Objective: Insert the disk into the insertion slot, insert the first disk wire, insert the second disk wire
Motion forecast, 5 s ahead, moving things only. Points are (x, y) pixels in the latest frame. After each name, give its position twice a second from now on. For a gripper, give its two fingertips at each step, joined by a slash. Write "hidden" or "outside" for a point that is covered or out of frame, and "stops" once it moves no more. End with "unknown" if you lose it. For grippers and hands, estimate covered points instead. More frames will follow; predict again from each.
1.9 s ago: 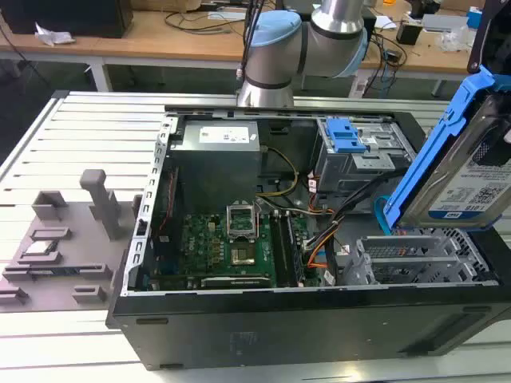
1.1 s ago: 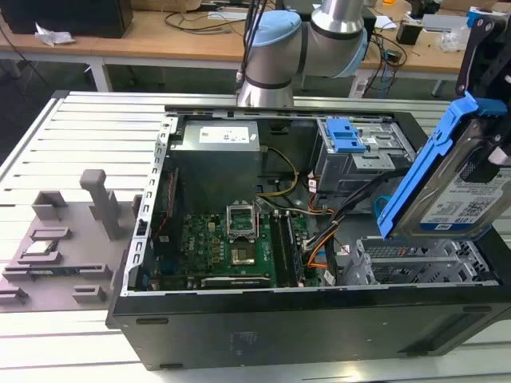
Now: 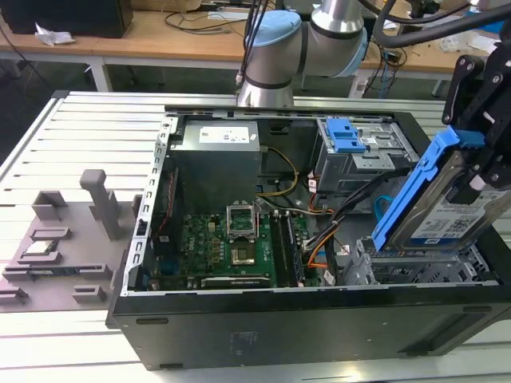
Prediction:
hard disk in blue caddy: (456, 195) (452, 199) (448, 203) (443, 208) (439, 214) (434, 220) (431, 224) (430, 227) (430, 227) (413, 248) (397, 269)
black two-finger gripper: (457, 199)/(452, 190) (453, 203)/(448, 193) (448, 206)/(444, 197) (443, 210)/(439, 201) (439, 215)/(435, 207) (434, 221)/(430, 212) (431, 225)/(427, 216) (430, 227)/(425, 217) (430, 227)/(425, 216) (430, 229)/(420, 212) (430, 229)/(416, 208)

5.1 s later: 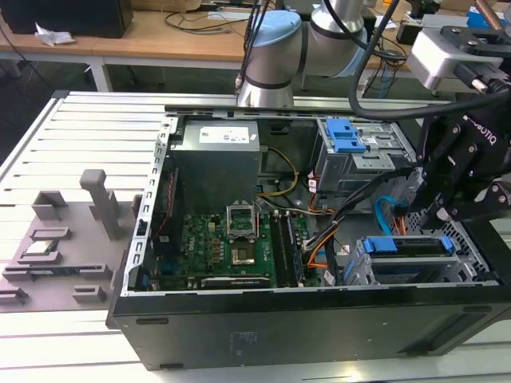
black two-finger gripper: (429, 227)/(416, 209) (425, 220)/(420, 212) (425, 219)/(421, 213) (425, 219)/(421, 213) (424, 212)/(420, 207) (422, 206)/(419, 201) (421, 200)/(418, 195) (420, 195)/(416, 191) (418, 199)/(415, 194) (417, 203)/(413, 197) (416, 207)/(412, 201)

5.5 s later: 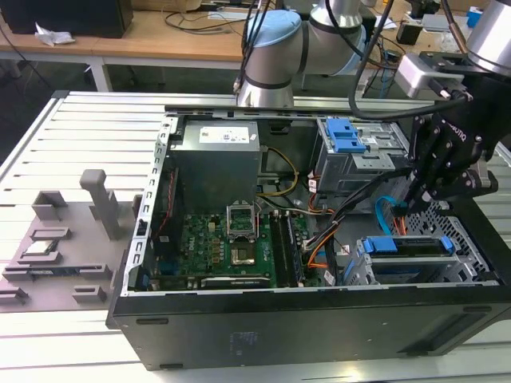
red and orange power cable with black connector: (403, 218) (403, 219) (403, 220) (404, 221) (409, 225) (411, 227) (413, 229) stops
black two-finger gripper: (414, 211)/(410, 204) (414, 212)/(411, 206) (414, 214)/(411, 208) (416, 218)/(412, 212) (423, 232)/(419, 225) (426, 239)/(422, 232) (428, 241)/(424, 235) (428, 242)/(424, 236) (428, 243)/(424, 237) (429, 244)/(425, 238) (433, 239)/(427, 231)

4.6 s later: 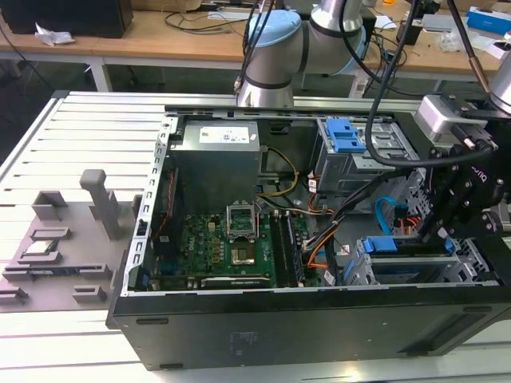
black two-finger gripper: (429, 244)/(425, 238) (434, 238)/(428, 230) (439, 231)/(431, 221) (443, 225)/(435, 213) (448, 218)/(438, 205) (439, 217)/(429, 203) (421, 219)/(411, 204) (403, 221)/(394, 205) (402, 220)/(395, 209) (401, 221)/(397, 213) (405, 227)/(400, 219)

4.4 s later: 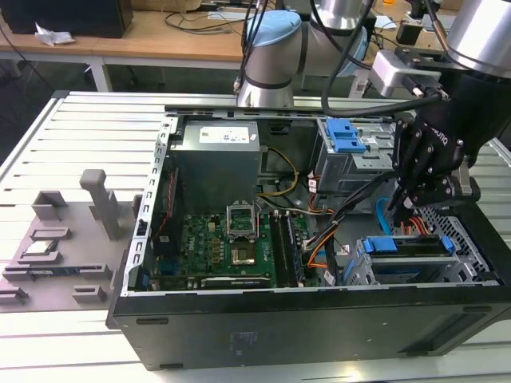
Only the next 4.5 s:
blue SATA data cable: (386, 213) (389, 215) (392, 217) (394, 219) stops
black two-finger gripper: (401, 219)/(396, 211) (404, 226)/(399, 218) (407, 232)/(402, 224) (410, 238)/(406, 231) (413, 239)/(408, 232) (413, 240)/(409, 233) (412, 242)/(408, 235) (415, 239)/(409, 230) (420, 234)/(412, 222) (423, 231)/(414, 217)

